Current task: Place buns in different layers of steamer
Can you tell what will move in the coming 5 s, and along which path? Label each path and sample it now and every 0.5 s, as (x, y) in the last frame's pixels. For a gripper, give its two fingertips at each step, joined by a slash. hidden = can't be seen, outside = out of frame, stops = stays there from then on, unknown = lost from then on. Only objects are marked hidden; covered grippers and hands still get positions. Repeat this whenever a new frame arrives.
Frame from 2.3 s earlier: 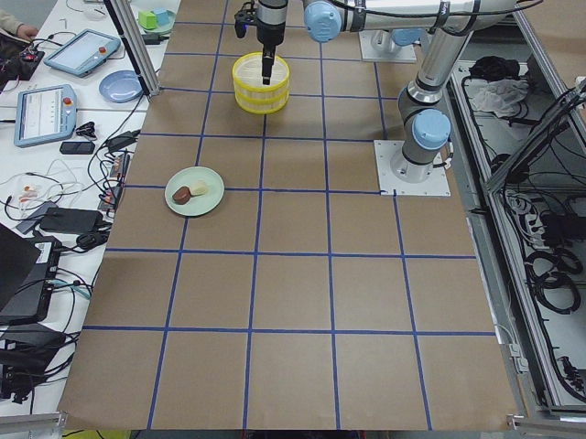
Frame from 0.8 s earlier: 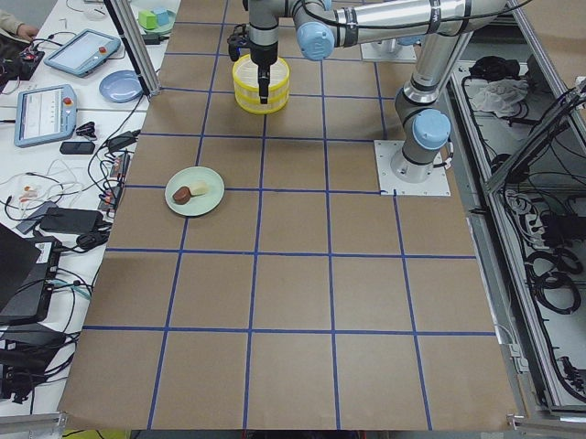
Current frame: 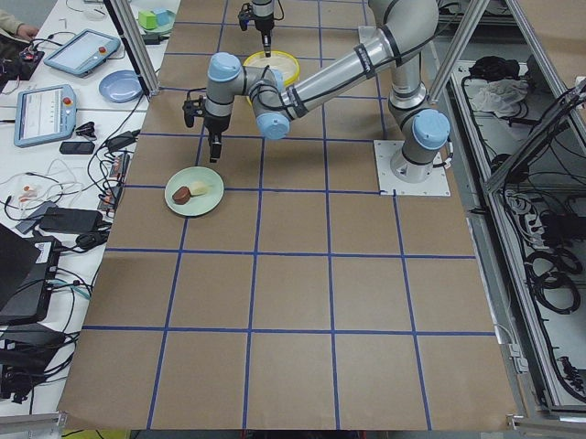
white bun: (199, 187) (199, 187) (199, 187) (199, 187) (197, 184) (197, 168) (205, 126) hidden hidden hidden hidden
yellow steamer layer: (272, 74) (276, 50) (281, 26) (286, 3) stops
robot's left gripper: (214, 162)/(212, 142) (210, 187)/(207, 167) (203, 199)/(200, 179) (197, 200)/(193, 180) (193, 194)/(192, 189) (193, 179)/(192, 176) (201, 134)/(200, 132) (224, 101)/(223, 99) (250, 88)/(249, 86) (259, 87)/(256, 81) (263, 89)/(255, 72)
robot's right gripper: (268, 58)/(268, 57) (264, 37)/(264, 36) outside outside stops

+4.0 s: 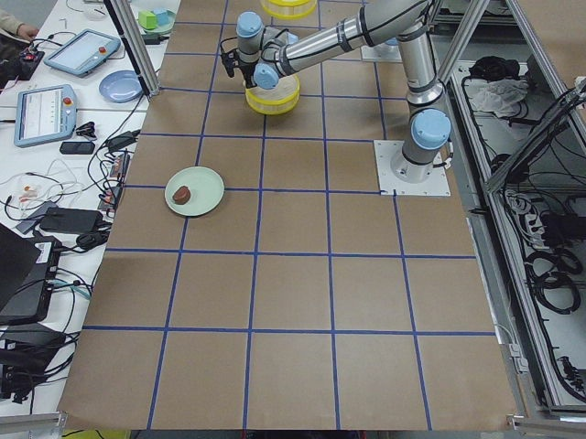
yellow steamer layer: (288, 0) (288, 0) (288, 1) (286, 7) (275, 31) (269, 52) (270, 67) (271, 73) stops
robot's left gripper: (250, 88)/(249, 86) (259, 87)/(256, 81) (263, 89)/(255, 72) (253, 88)/(246, 70) (226, 114)/(223, 94) (206, 147)/(207, 126) (196, 178)/(200, 158) (182, 192)/(191, 174) (177, 202)/(190, 185) (178, 204)/(190, 188) (181, 201)/(188, 192)
robot's right gripper: outside outside outside outside (273, 2)/(273, 1) (265, 40)/(265, 38) (268, 53)/(268, 51) (270, 58)/(270, 56) stops

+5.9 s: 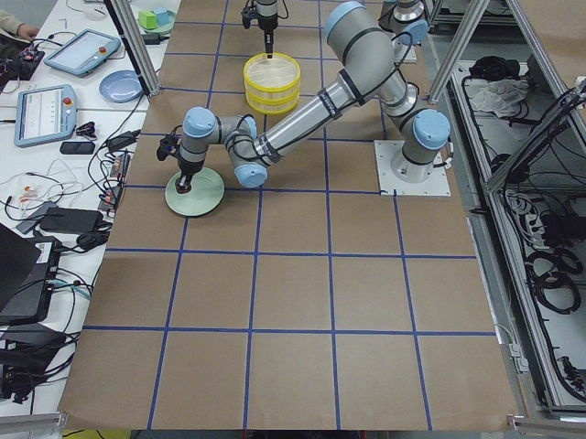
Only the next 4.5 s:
brown bun: (183, 185) (193, 150) (202, 115) (220, 89) (244, 70) (263, 70) (273, 72) (276, 64) stops
robot's left gripper: (185, 186)/(187, 183) (187, 167)/(188, 164) (196, 127)/(196, 124) (220, 90)/(219, 87) (249, 68)/(249, 66) (270, 69)/(268, 62) (276, 69)/(273, 54) (265, 69)/(265, 52) (256, 87)/(256, 68) (269, 77)/(269, 59)
robot's right gripper: (269, 55)/(269, 45) (277, 9)/outside outside outside stops

